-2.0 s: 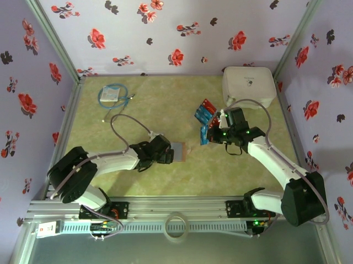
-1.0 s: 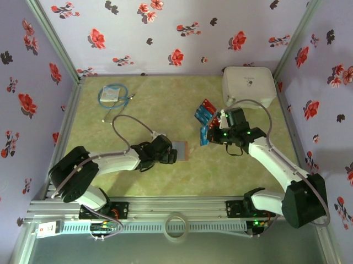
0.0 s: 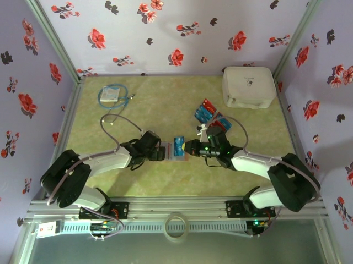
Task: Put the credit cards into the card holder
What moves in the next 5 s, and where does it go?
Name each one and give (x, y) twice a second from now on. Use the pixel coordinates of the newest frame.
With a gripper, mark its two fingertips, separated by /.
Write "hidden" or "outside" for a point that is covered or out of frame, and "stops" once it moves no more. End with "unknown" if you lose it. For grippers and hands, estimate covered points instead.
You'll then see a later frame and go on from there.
blue credit card: (179, 146) (176, 147) (175, 148) (175, 148) (174, 149) (173, 149) (173, 150) (173, 150) (173, 150) stops
robot's right gripper: (183, 147)/(183, 147) (180, 147)/(180, 147) (178, 147)/(178, 147) (178, 149)/(178, 149) (177, 149)/(177, 149) (178, 151)/(178, 151) (178, 150)/(178, 150) (177, 150)/(177, 150) (178, 150)/(178, 150) (179, 147)/(179, 147) (178, 147)/(178, 147)

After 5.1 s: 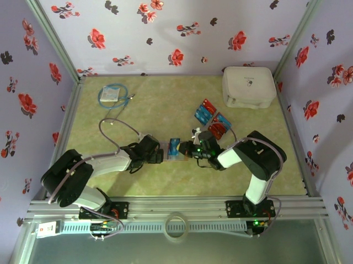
blue credit card: (174, 147) (173, 148) (173, 150) (173, 151) (172, 151) (170, 151) (170, 151) (171, 151) (172, 151) (172, 151) (169, 152)
robot's left gripper: (140, 153)/(159, 154) (140, 153)/(159, 154) (140, 153)/(159, 154) (140, 153)/(159, 154) (140, 153)/(159, 154) (140, 153)/(159, 154) (138, 154)/(157, 154) (128, 151)/(147, 148) (127, 154)/(146, 152) (130, 151)/(149, 151) (133, 150)/(152, 150)
robot's right gripper: (178, 148)/(178, 148) (177, 148)/(177, 148) (177, 151)/(177, 151) (177, 151)/(177, 151) (177, 152)/(177, 152) (174, 152)/(174, 152) (170, 150)/(174, 152) (172, 150)/(178, 151) (179, 148)/(181, 148) (180, 149)/(180, 149) (176, 150)/(176, 150)

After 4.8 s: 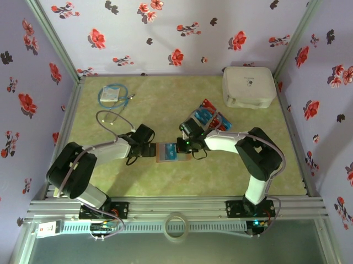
blue credit card: (171, 152) (165, 152) (163, 152) stops
robot's left gripper: (132, 150)/(151, 150) (133, 150)/(152, 150) (133, 149)/(152, 150) (131, 149)/(150, 149) (130, 150)/(149, 150) (130, 152)/(149, 152) (130, 152)/(149, 152) (131, 152)/(150, 152) (130, 146)/(149, 147) (129, 148)/(148, 148) (131, 158)/(151, 158)
robot's right gripper: (178, 150)/(178, 150) (172, 150)/(172, 150) (170, 151)/(170, 151) (178, 154)/(178, 154) (174, 149)/(174, 149) (169, 150)/(169, 150) (167, 151)/(167, 151) (166, 151)/(168, 151) (166, 138)/(184, 134) (183, 130)/(201, 129) (178, 145)/(189, 145)

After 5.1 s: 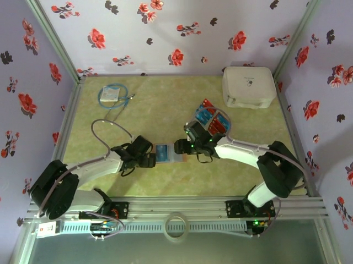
robot's left gripper: (132, 158)/(151, 159) (133, 159)/(152, 160) (133, 159)/(152, 160) (134, 159)/(153, 160) (134, 159)/(153, 160) (134, 159)/(153, 160) (126, 153)/(146, 152) (123, 156)/(143, 153) (132, 152)/(151, 152) (138, 152)/(157, 154) (135, 154)/(154, 156)
robot's right gripper: (178, 147)/(188, 147) (175, 147)/(186, 147) (174, 147)/(184, 147) (173, 148)/(184, 148) (172, 148)/(182, 147) (166, 150)/(175, 149) (156, 149)/(165, 149) (153, 150)/(163, 150) (168, 145)/(178, 145) (171, 149)/(180, 150) (172, 151)/(181, 152)

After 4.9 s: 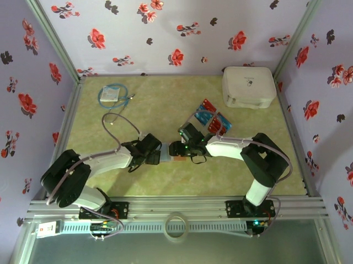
red credit card: (216, 133) (216, 133) (216, 133) (216, 133) (216, 133) (216, 133) (215, 133) (214, 132) (211, 130) (196, 136) (185, 142)
robot's left gripper: (136, 153)/(155, 155) (133, 154)/(152, 156) (135, 148)/(155, 150) (138, 149)/(158, 151) (138, 149)/(158, 151) (138, 149)/(158, 151) (139, 149)/(158, 151) (139, 148)/(158, 151) (139, 149)/(158, 151) (143, 149)/(162, 153) (141, 151)/(160, 156)
robot's right gripper: (172, 151)/(181, 151) (172, 152)/(182, 152) (183, 130)/(193, 129) (210, 130)/(218, 128) (213, 133)/(220, 130) (215, 133)/(218, 132) (215, 133)/(217, 132) (214, 132)/(214, 132) (214, 128)/(214, 128) (199, 134)/(199, 134) (187, 144)/(187, 144)

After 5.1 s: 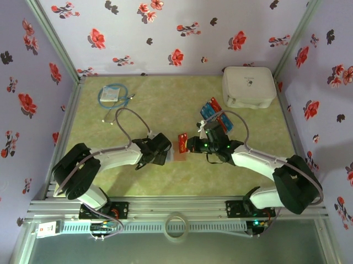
red credit card: (183, 143) (178, 145) (177, 146) (175, 148) (174, 148) (172, 148) (172, 148) (170, 146) (168, 147) (169, 148) (169, 150)
robot's left gripper: (141, 151)/(160, 156) (140, 150)/(159, 155) (140, 150)/(159, 155) (138, 152)/(157, 156) (137, 152)/(156, 157) (137, 152)/(156, 156) (134, 153)/(153, 157) stops
robot's right gripper: (187, 144)/(187, 144) (182, 146)/(182, 146) (180, 147)/(180, 147) (178, 148)/(178, 148) (177, 150)/(177, 150) (176, 149)/(176, 149) (176, 149)/(176, 149) (174, 148)/(174, 148) (172, 148)/(172, 148) (172, 149)/(172, 149) (173, 152)/(173, 152)

